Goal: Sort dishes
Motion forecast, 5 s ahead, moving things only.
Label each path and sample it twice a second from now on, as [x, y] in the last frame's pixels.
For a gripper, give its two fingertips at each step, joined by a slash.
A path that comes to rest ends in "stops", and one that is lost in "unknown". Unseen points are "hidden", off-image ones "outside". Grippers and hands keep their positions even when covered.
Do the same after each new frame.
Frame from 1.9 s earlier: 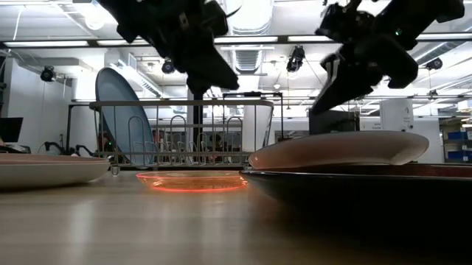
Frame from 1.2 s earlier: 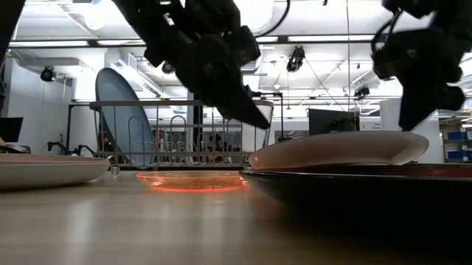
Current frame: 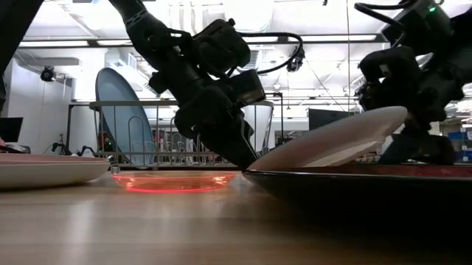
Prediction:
white floral patterned plate: [327, 141] hidden hidden hidden hidden [327, 132] [332, 116] [324, 56] [322, 12] [314, 4] [298, 2]
red and black flower plate: [396, 193] [383, 115] [382, 109] [382, 114] [377, 110] [381, 161] [383, 194] stops
robot's left gripper: [265, 176]/[263, 176] [273, 162]/[272, 161] [276, 149]/[275, 147] [278, 135]/[277, 133] [281, 126]/[280, 123] [282, 111]/[282, 108] [281, 66]/[280, 60] outside outside outside outside
robot's right gripper: [361, 145]/[375, 168] [346, 151]/[347, 153] [343, 139]/[344, 141] [344, 135]/[345, 136] [344, 130]/[344, 131] [344, 124]/[344, 125] [343, 98]/[343, 100] [341, 54]/[341, 56] outside outside outside

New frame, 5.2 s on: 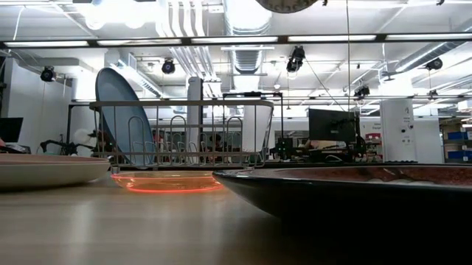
white floral patterned plate: [293, 0] [247, 16] [210, 42] [198, 47] [198, 41] [198, 40] [196, 39] [193, 37] [190, 36] [184, 40] [164, 51]
robot's left gripper: outside outside outside outside [171, 9]/[178, 10] [165, 8]/[174, 10] [169, 9]/[174, 8] [173, 23]/[182, 26] [181, 23]/[182, 24] [172, 28]/[173, 28] [151, 41]/[152, 41]
robot's right gripper: outside outside [219, 29]/[219, 29] [211, 35]/[210, 35] [213, 26]/[213, 26] [212, 27]/[212, 27] [213, 29]/[213, 29] [208, 22]/[208, 22] [208, 24]/[207, 23] [229, 36]/[228, 38] [254, 60]/[256, 65]

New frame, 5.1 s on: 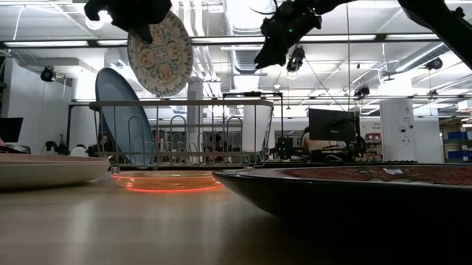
white floral patterned plate: [160, 53] [153, 68] [147, 84] [147, 93] [148, 103] [148, 115] [149, 125] [147, 130] [142, 131] stops
robot's left gripper: [149, 42]/[151, 42] [145, 57]/[147, 57] [139, 69]/[141, 70] [140, 78]/[142, 79] [140, 87]/[142, 87] [141, 99]/[144, 100] [141, 103]/[146, 105] [139, 97]/[149, 101] [146, 73]/[155, 78] [163, 40]/[170, 45] [178, 33]/[179, 34]
robot's right gripper: [255, 63]/[256, 68] [258, 77]/[258, 82] [258, 78]/[259, 82] [259, 81]/[260, 85] [260, 83]/[260, 87] [260, 83]/[261, 88] [260, 84]/[261, 88] [261, 84]/[261, 88] [265, 80]/[265, 85] [289, 53]/[289, 63] [332, 84]/[331, 96]

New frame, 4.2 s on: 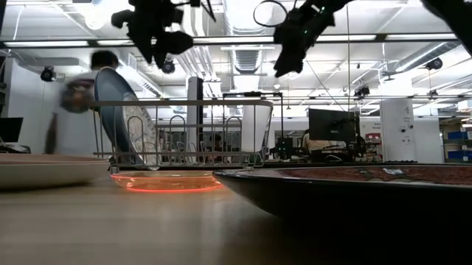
red and black flower plate: [383, 194] [383, 194] [383, 194] [383, 194] [383, 194] [384, 194] [396, 193] [401, 189] [395, 186] [391, 183] [391, 183]
robot's left gripper: [154, 61]/[162, 65] [164, 34]/[170, 39] [188, 26]/[188, 25] [194, 12]/[194, 10] [192, 5]/[191, 1] [188, 10]/[187, 7] [184, 32]/[184, 30] [202, 27]/[204, 22] [233, 53]/[239, 40] [245, 102]/[252, 93] [284, 138]/[291, 136]
robot's right gripper: [275, 69]/[275, 76] [304, 56]/[303, 68] [345, 93]/[339, 107] [382, 126]/[364, 141] [381, 163]/[364, 176] [386, 187]/[368, 197] [370, 195]/[368, 195] [351, 169]/[351, 169] [332, 125]/[332, 125] [381, 140]/[381, 140] [417, 148]/[417, 154]

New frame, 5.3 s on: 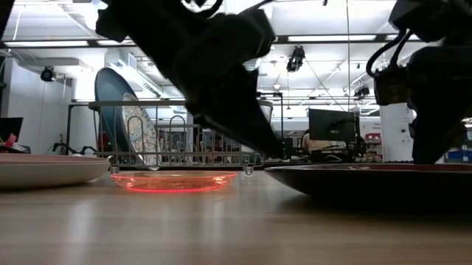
red and black flower plate: [391, 183] [386, 158] [393, 169] [392, 157] [358, 138] [316, 121] [282, 107] [281, 100] [267, 80] [236, 47] [196, 21]
robot's left gripper: [274, 159]/[280, 158] [278, 183]/[285, 185] [281, 178]/[289, 179] [285, 96]/[290, 90] [260, 25]/[267, 13] [252, 42]/[262, 28] [253, 79]/[264, 74] [259, 75]/[260, 74] [251, 41]/[253, 41] [225, 9]/[226, 9] outside
robot's right gripper: [419, 160]/[418, 173] [406, 161]/[406, 189] [393, 160]/[392, 170] [382, 138]/[382, 138] [326, 65]/[326, 65] [303, 69]/[303, 69] [301, 69]/[301, 69] [301, 68]/[300, 68] [311, 26]/[312, 31] [324, 11]/[329, 22] [323, 40]/[329, 48]

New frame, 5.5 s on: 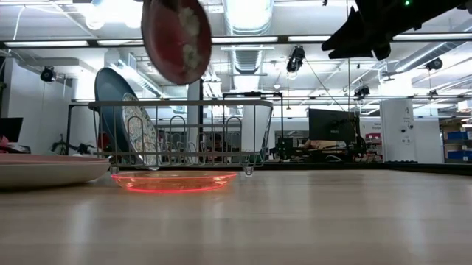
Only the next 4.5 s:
red and black flower plate: [176, 35] [156, 68] [158, 83] [157, 98] [156, 111] [159, 120] [161, 127] [159, 129] [155, 128] [155, 128]
robot's left gripper: [169, 14]/[171, 14] [155, 45]/[156, 45] [155, 60]/[156, 61] [155, 73]/[156, 73] [155, 85]/[156, 85] [156, 95]/[159, 96] [157, 99]/[161, 100] [153, 98]/[162, 101] [151, 80]/[162, 85] [160, 64]/[170, 67]
robot's right gripper: [322, 49]/[329, 56] [321, 57]/[329, 63] [323, 70]/[331, 73] [323, 72]/[332, 75] stops

